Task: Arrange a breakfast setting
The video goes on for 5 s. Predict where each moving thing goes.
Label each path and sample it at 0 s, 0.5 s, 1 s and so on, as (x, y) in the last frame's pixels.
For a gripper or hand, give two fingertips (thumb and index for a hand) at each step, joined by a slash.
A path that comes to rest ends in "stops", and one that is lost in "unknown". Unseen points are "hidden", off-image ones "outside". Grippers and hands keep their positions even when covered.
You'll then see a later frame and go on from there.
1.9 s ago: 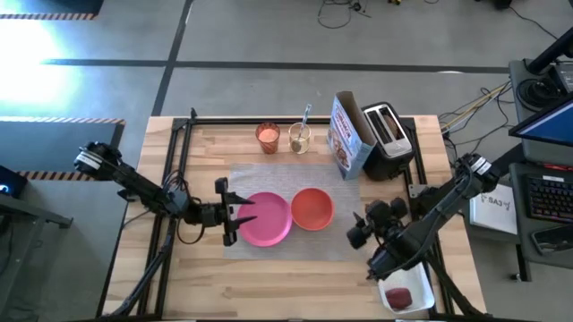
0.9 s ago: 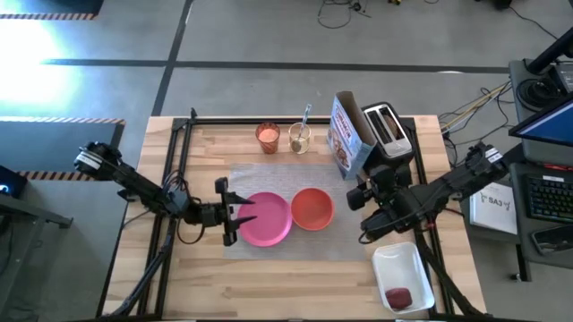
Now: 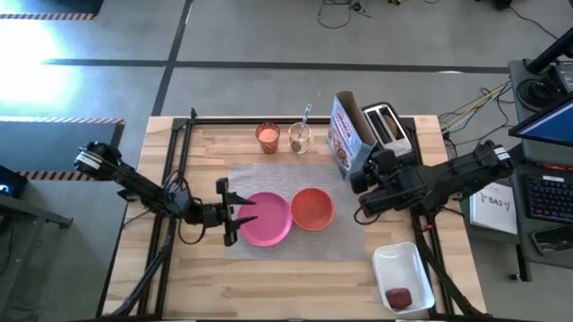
blue cereal box: (350, 136) (350, 136) (349, 136) (350, 135) (349, 134) (344, 133) (343, 134) (342, 142) (351, 160) (361, 193) (365, 219)
robot's right gripper: (365, 163)/(373, 160) (363, 160)/(378, 155) (353, 159)/(369, 153) (356, 158)/(371, 153) (347, 154)/(362, 148) (348, 150)/(358, 146) (353, 149)/(353, 149) (342, 153)/(342, 153) (360, 151)/(361, 151) (368, 189)/(368, 189) (379, 217)/(379, 217)

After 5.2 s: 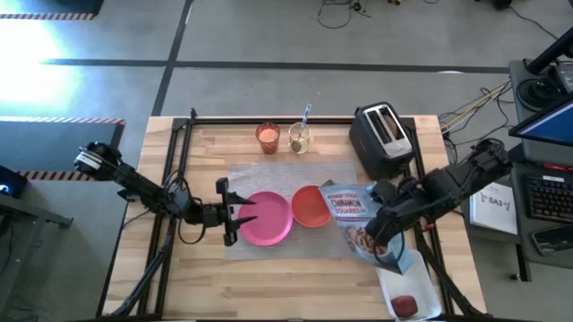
blue cereal box: (366, 224) (361, 225) (348, 206) (346, 199) (348, 201) (347, 205) (354, 201) (353, 202) (345, 209) (344, 205) (346, 204)
orange bowl: (312, 207) (312, 207) (311, 205) (309, 202) (306, 200) (299, 194) (294, 189) stops
grey placemat: (295, 211) (295, 211) (295, 211) (295, 211) (294, 210) (288, 207) (285, 204) stops
robot's right gripper: (377, 221)/(377, 221) (370, 225)/(370, 225) (364, 208)/(364, 208) (364, 203)/(364, 203) (370, 223)/(370, 223) (361, 227)/(361, 227) (360, 233)/(367, 227) (354, 235)/(363, 229) (354, 237)/(363, 230) (357, 232)/(366, 225) (358, 228)/(367, 221)

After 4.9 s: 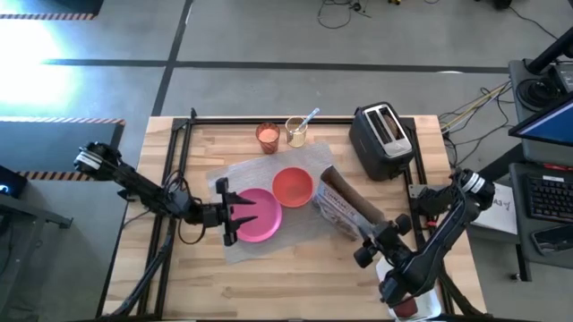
blue cereal box: (346, 204) (345, 204) (343, 204) (343, 202) (341, 199) (339, 197) (336, 197) (335, 197) (335, 197) (334, 197) (328, 201)
robot's right gripper: (360, 228)/(369, 221) (357, 231)/(366, 223) (360, 242)/(367, 233) (356, 236)/(364, 228) (353, 236)/(361, 228) (349, 232)/(357, 224) (350, 233)/(358, 226) (346, 236)/(354, 228) (343, 236)/(355, 226) (339, 228)/(350, 219) (341, 223)/(349, 217)

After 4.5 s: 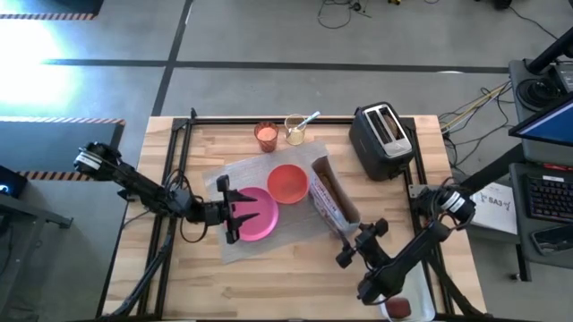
blue cereal box: (334, 197) (328, 201) (322, 206) (318, 209) (320, 209) (330, 218) (333, 220) (329, 221) (320, 225) (314, 213) (312, 209)
robot's left gripper: (258, 201)/(259, 212) (258, 201)/(259, 212) (258, 201)/(259, 212) (258, 201)/(260, 213) (258, 201)/(260, 213) (254, 198)/(257, 209) (247, 193)/(253, 203) (246, 186)/(252, 195) (246, 178)/(252, 188) (245, 175)/(252, 183) (243, 171)/(250, 179)
robot's right gripper: (339, 228)/(350, 219) (341, 223)/(349, 217) (342, 227)/(347, 223) (341, 239)/(346, 232) (347, 238)/(352, 231) (340, 230)/(346, 225) (341, 232)/(347, 229) (326, 224)/(333, 222) (321, 222)/(328, 222) (317, 204)/(324, 205) (311, 198)/(318, 199)

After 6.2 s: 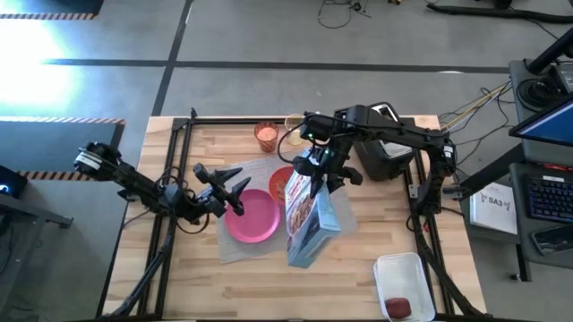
blue cereal box: (312, 213) (312, 213) (312, 213) (312, 213) (312, 213) (313, 214) (318, 214) (318, 206) (321, 198) (317, 198) (313, 193)
human hand: outside (546, 44)/(549, 48) (480, 39)/(483, 44) (396, 33)/(400, 38) (313, 28)/(318, 31) (246, 24)/(252, 26) outside outside outside outside outside
robot's right gripper: (313, 198)/(320, 200) (314, 199)/(320, 200) (314, 200)/(320, 201) (315, 201)/(321, 202) (315, 201)/(321, 202) (315, 202)/(320, 202) (325, 206)/(329, 204) (327, 208)/(331, 205) (330, 207)/(333, 202) (331, 212)/(334, 208) (336, 222)/(340, 217)

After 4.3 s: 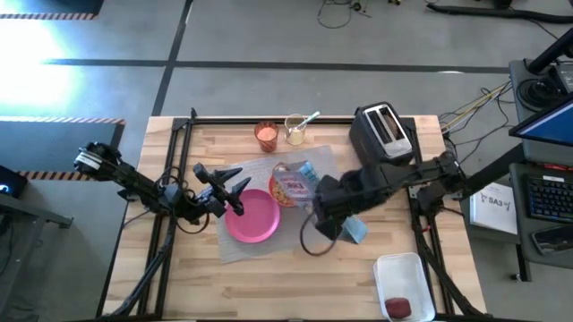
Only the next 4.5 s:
blue cereal box: (321, 201) (312, 194) (316, 191) (317, 193) (324, 204) (327, 210) (328, 212) (326, 217) (319, 235) (325, 245)
robot's left gripper: (243, 169)/(250, 177) (243, 169)/(250, 177) (246, 180)/(252, 191) (278, 199)/(280, 210) (288, 226)/(289, 238) (268, 215)/(268, 227) (274, 217)/(274, 228) (280, 214)/(281, 230) (280, 210)/(281, 226) (283, 220)/(280, 237)
robot's right gripper: (331, 212)/(334, 207) (333, 219)/(337, 214) (335, 217)/(339, 212) (338, 216)/(341, 211) (345, 227)/(349, 222) (346, 237)/(350, 232) (346, 237)/(350, 232) (346, 239)/(350, 235) (345, 257)/(348, 251) (356, 267)/(357, 260)

